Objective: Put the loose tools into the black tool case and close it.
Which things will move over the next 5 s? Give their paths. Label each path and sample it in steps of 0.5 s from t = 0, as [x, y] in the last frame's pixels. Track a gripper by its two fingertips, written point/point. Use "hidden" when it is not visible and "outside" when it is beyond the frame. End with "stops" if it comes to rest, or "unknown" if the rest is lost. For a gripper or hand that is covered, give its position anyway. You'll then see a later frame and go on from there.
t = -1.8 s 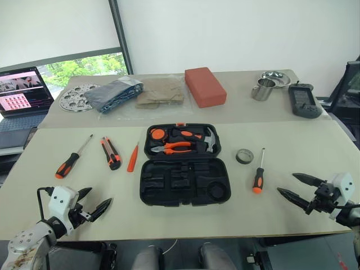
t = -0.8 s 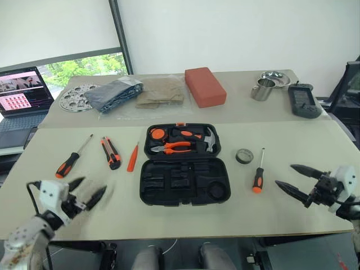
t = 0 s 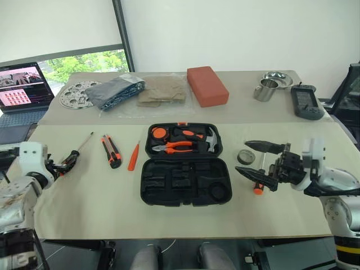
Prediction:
black and orange screwdriver: [72, 157] [71, 158] [75, 133] [126, 148] [177, 163] stops
left gripper: [52, 156]/[76, 157] [69, 160]/[75, 162] [73, 139]/[80, 141] [122, 150]/[125, 154] [170, 160]/[170, 166] [171, 162]/[170, 168] [172, 160]/[171, 165] [177, 155]/[177, 162] [182, 153]/[183, 160] [185, 157]/[185, 160] [179, 155]/[180, 158]
right gripper: [244, 143]/[235, 167] [245, 144]/[236, 169] [246, 145]/[238, 172] [261, 156]/[251, 181] [276, 166]/[264, 190] [278, 163]/[265, 187] [277, 159]/[264, 182] [277, 159]/[263, 182] [279, 160]/[265, 183] [283, 162]/[268, 184] [284, 164]/[269, 185]

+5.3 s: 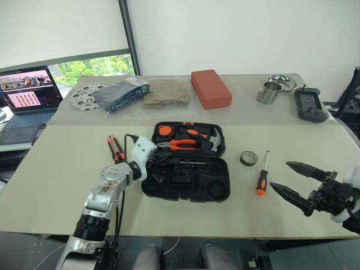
black and orange screwdriver: [175, 161] [175, 161] [172, 162] [170, 162] stops
black and orange screwdriver: [263, 177] [265, 177] [254, 163] [243, 145] [214, 150] [198, 165] [194, 171] stops
orange tester pen: hidden [138, 155] [135, 156] [132, 157] stops
orange and black utility knife: [116, 151] hidden hidden [110, 152] stops
black tape roll: [249, 158] [250, 159] [243, 157] [236, 157] [233, 156] hidden [232, 156] hidden hidden [232, 156] [232, 156]
left gripper: [171, 151]/[172, 155] [163, 138]/[168, 163] [153, 141]/[155, 169] [144, 144]/[146, 173] [134, 150]/[139, 179] [126, 158]/[135, 187] stops
right gripper: [286, 163]/[269, 182] [282, 170]/[259, 177] [266, 161]/[249, 165] [252, 147]/[242, 152] [223, 150]/[219, 159] [206, 161]/[203, 168] [203, 149]/[201, 171] [197, 152]/[194, 164] [191, 162]/[190, 166] [189, 165]/[188, 169] [188, 166]/[187, 169]

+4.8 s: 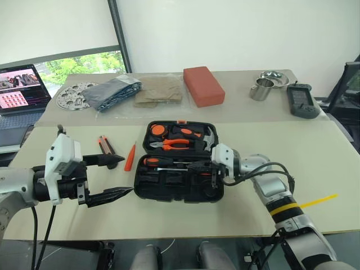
black and orange screwdriver: [167, 162] [167, 162] [167, 162] [167, 162] [168, 163] [170, 163] [174, 160] [170, 157] [172, 157] [172, 157] [177, 159]
orange and black utility knife: [108, 152] [108, 152] [108, 152] [108, 152] [109, 152] [112, 152] [111, 152] hidden [114, 151] stops
left gripper: [125, 159]/[134, 187] [125, 158]/[134, 187] [125, 157]/[134, 186] [124, 156]/[134, 184] [115, 152]/[130, 175] [117, 153]/[139, 157] [125, 150]/[151, 154] [112, 137]/[142, 136] [103, 139]/[134, 137] [133, 155]/[155, 157] [152, 164]/[161, 165]
right gripper: [188, 165]/[187, 168] [188, 167]/[187, 170] [187, 167]/[186, 170] [186, 167]/[186, 170] [187, 167]/[187, 170] [212, 148]/[207, 159] [229, 146]/[220, 169] [233, 145]/[224, 167] [233, 143]/[223, 166] [233, 147]/[223, 169] [236, 147]/[225, 169]

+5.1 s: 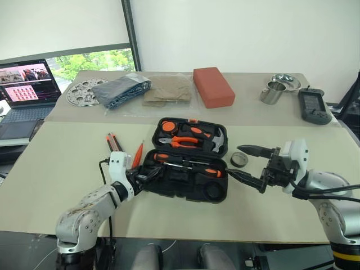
black and orange screwdriver: [197, 169] [202, 170] stops
orange tester pen: [138, 156] [137, 155] [137, 155] [138, 155] [138, 154] [136, 145] [163, 148] [173, 167] [175, 171] stops
left gripper: [156, 165]/[163, 167] [140, 161]/[159, 163] [125, 151]/[148, 150] [128, 151]/[150, 150] [133, 154]/[143, 153] [132, 147]/[139, 146] [160, 146]/[164, 152] [172, 161]/[171, 171] [173, 167]/[171, 176] [175, 168]/[173, 177] [175, 168]/[174, 177]
right gripper: [236, 147]/[226, 169] [235, 152]/[224, 175] [235, 154]/[225, 177] [236, 154]/[225, 176] [237, 154]/[226, 177] [239, 152]/[228, 174] [244, 154]/[233, 178] [248, 161]/[238, 185] stops

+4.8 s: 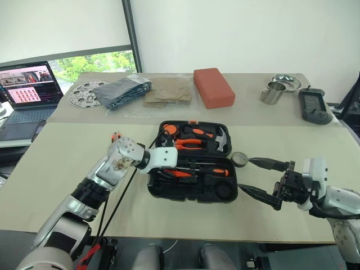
orange and black utility knife: [118, 149] [119, 149] [119, 149] [119, 149] [119, 149] [118, 149] [119, 149] [119, 149] [117, 148] [115, 149] [121, 136]
left gripper: [175, 169]/[174, 178] [176, 167]/[174, 177] [180, 137]/[179, 149] [181, 155]/[180, 161] [180, 162]/[179, 165] [166, 140]/[166, 143] [124, 136]/[138, 137] [104, 145]/[125, 145] [109, 148]/[124, 147] [110, 150]/[122, 150] [117, 139]/[127, 142]
right gripper: [247, 160]/[237, 184] [247, 158]/[238, 183] [247, 158]/[237, 183] [247, 158]/[237, 183] [247, 158]/[237, 183] [247, 157]/[237, 181] [245, 151]/[235, 176] [244, 149]/[235, 174] [245, 152]/[236, 176] [247, 155]/[237, 180] [251, 160]/[241, 184]

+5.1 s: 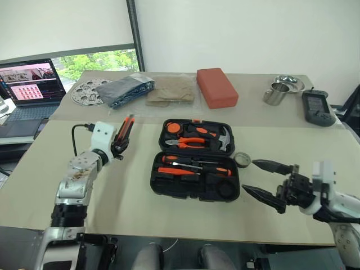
orange and black utility knife: [123, 133] [167, 145] [173, 160] [179, 174] [184, 186] stops
left gripper: [118, 137]/[129, 140] [160, 142]/[161, 154] [166, 152]/[166, 165] [172, 162]/[171, 176] [182, 160]/[179, 181] [195, 170]/[195, 179] [194, 180]/[193, 184] [194, 173]/[193, 177] [195, 154]/[192, 163] [188, 147]/[187, 176] [189, 149]/[188, 181]
right gripper: [251, 161]/[242, 185] [278, 184]/[269, 210] [278, 183]/[268, 209] [277, 181]/[267, 207] [276, 179]/[265, 205] [274, 178]/[263, 204] [272, 179]/[261, 204] [267, 174]/[256, 197] [263, 167]/[250, 187] [250, 158]/[248, 181] [243, 161]/[243, 173]

